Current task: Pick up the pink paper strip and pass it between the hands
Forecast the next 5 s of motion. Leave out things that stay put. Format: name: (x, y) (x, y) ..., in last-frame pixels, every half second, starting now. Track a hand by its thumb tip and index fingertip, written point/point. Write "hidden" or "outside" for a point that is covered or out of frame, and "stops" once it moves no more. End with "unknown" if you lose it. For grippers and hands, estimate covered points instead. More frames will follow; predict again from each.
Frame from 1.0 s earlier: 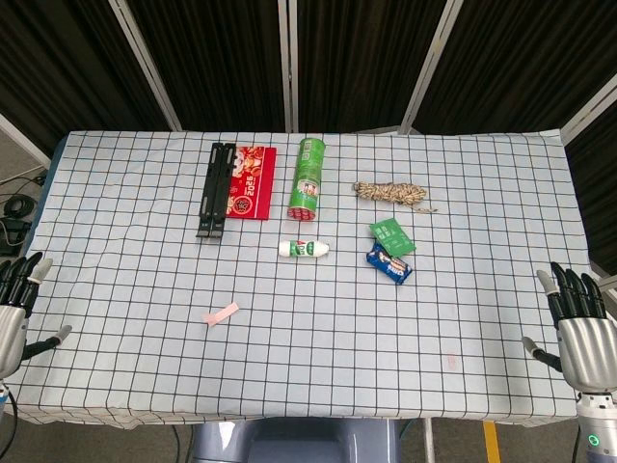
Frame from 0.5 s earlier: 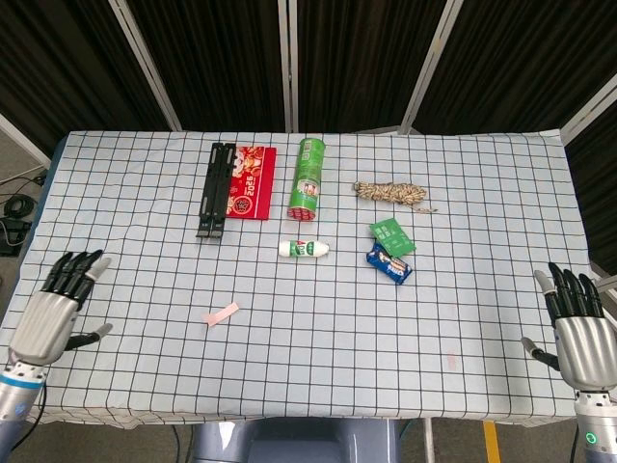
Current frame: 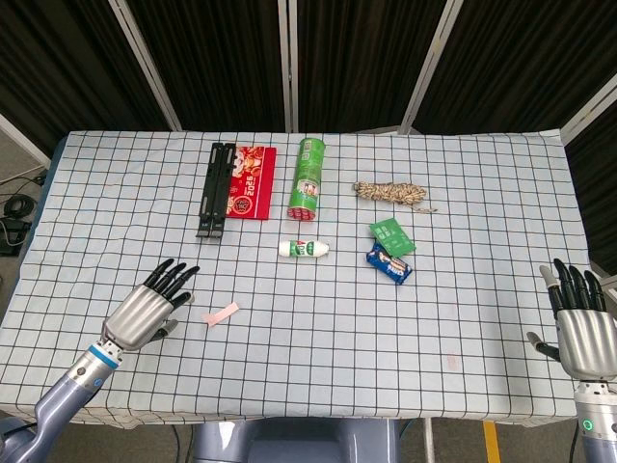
pink paper strip: (221, 314) (221, 314) (221, 314) (221, 314) (220, 313) (254, 289) (298, 274) (334, 274) (352, 271) (365, 265) (367, 266)
left robot hand: (176, 322)/(192, 297) (190, 324)/(207, 311) (204, 323)/(217, 311) (205, 323)/(214, 315) (209, 314)/(214, 311) (246, 286)/(250, 281) (292, 269)/(296, 264) (332, 266)/(335, 262) (351, 262)/(354, 259) (360, 259)/(363, 256) (363, 259)/(366, 256)
right robot hand: (529, 335)/(542, 267) (529, 334)/(544, 266) (533, 332)/(549, 264) (534, 332)/(549, 264) (532, 333)/(547, 265) (461, 319)/(467, 256) (401, 309)/(401, 256) (373, 299)/(374, 259) (364, 290)/(368, 259) (365, 280)/(369, 260) (365, 277)/(370, 265)

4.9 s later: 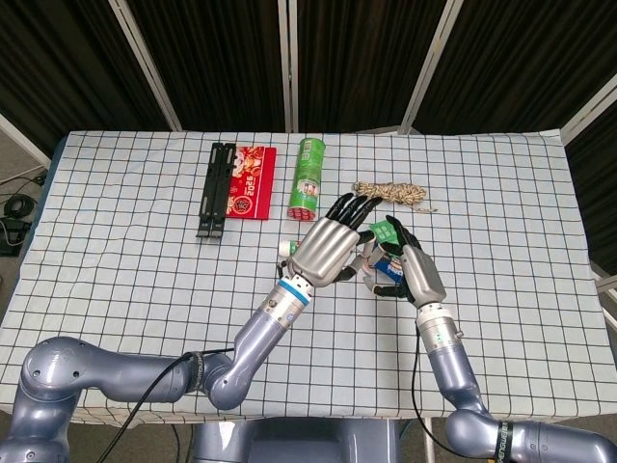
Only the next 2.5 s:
pink paper strip: (367, 266) (367, 264) (367, 264) (363, 253) (322, 242) (253, 253)
light blue paper strip: hidden hidden hidden (382, 281) (382, 286) (379, 301)
left robot hand: (363, 259)/(366, 256) (363, 258)/(366, 256) (365, 260)/(368, 256) (359, 252)/(363, 248) (317, 244)/(322, 226) (241, 269)/(252, 195)
right robot hand: (365, 278)/(370, 264) (363, 276)/(368, 267) (365, 275)/(369, 269) (377, 281)/(380, 276) (390, 290)/(394, 274) (409, 304)/(415, 237)

